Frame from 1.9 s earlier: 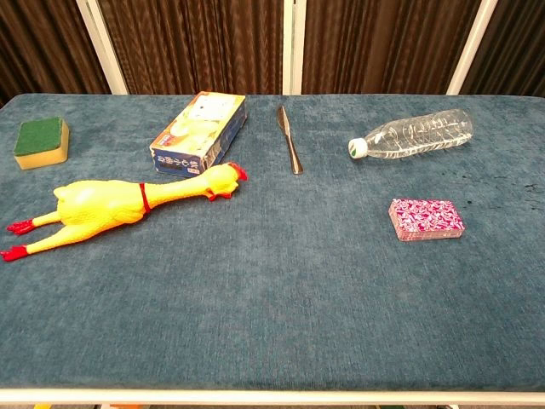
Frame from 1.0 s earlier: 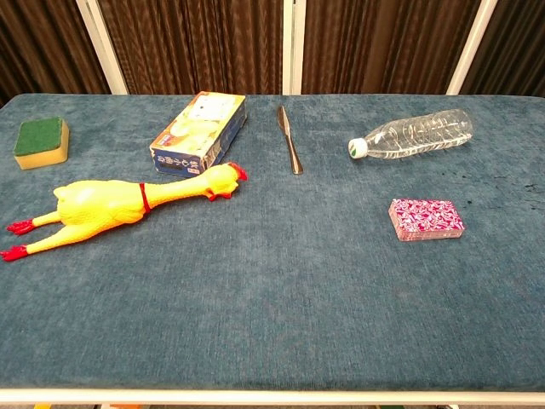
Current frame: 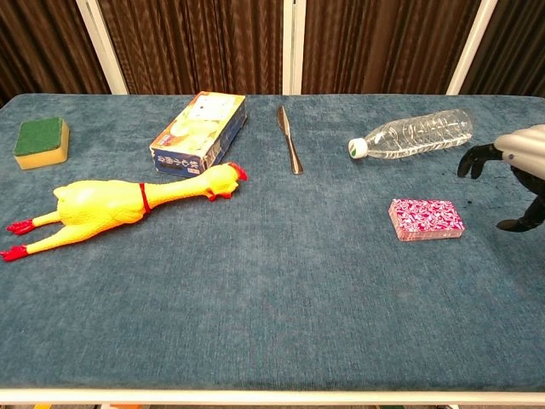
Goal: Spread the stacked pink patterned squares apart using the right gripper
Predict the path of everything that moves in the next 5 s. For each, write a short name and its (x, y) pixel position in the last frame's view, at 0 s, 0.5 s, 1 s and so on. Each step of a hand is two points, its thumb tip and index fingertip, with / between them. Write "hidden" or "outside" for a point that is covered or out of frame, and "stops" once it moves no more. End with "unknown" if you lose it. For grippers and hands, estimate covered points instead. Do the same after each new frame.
pink patterned card packet: (427, 216) (427, 216) (427, 216) (427, 216) (427, 216) (427, 216) (426, 216) (425, 215) (425, 215) (422, 205) (389, 203)
five-fingered robot hand: (499, 226)/(473, 176) (466, 228)/(445, 182) (451, 236)/(432, 193) (443, 239)/(427, 199) (439, 238)/(423, 199) (437, 239)/(422, 201) (435, 234)/(421, 198) (433, 233)/(422, 199) (433, 233)/(423, 199) (430, 224)/(420, 187) (398, 222)/(387, 184)

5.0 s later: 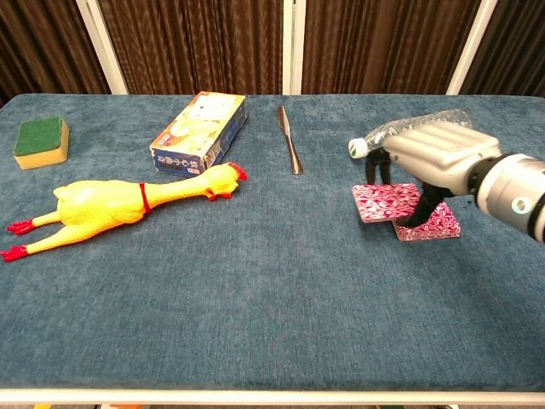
pink patterned card packet: (389, 203) (356, 217) (346, 223) (339, 225) stops
five-fingered robot hand: (398, 222)/(387, 184) (363, 236)/(355, 199) (353, 242)/(342, 204) (352, 240)/(335, 195) (389, 215)/(366, 167) (441, 223)/(415, 180) (445, 231)/(419, 190) (436, 239)/(413, 200) (432, 239)/(414, 203) (430, 236)/(417, 201) (430, 231)/(417, 195)

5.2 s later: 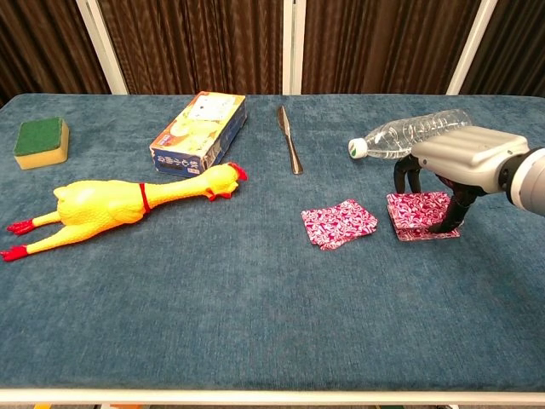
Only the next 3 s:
pink patterned card packet: (423, 210) (427, 256) (416, 271) (417, 278) stops
five-fingered robot hand: (430, 229)/(416, 193) (441, 279)/(419, 235) (428, 295)/(408, 250) (435, 294)/(404, 243) (468, 250)/(439, 190) (512, 193)/(494, 132) outside

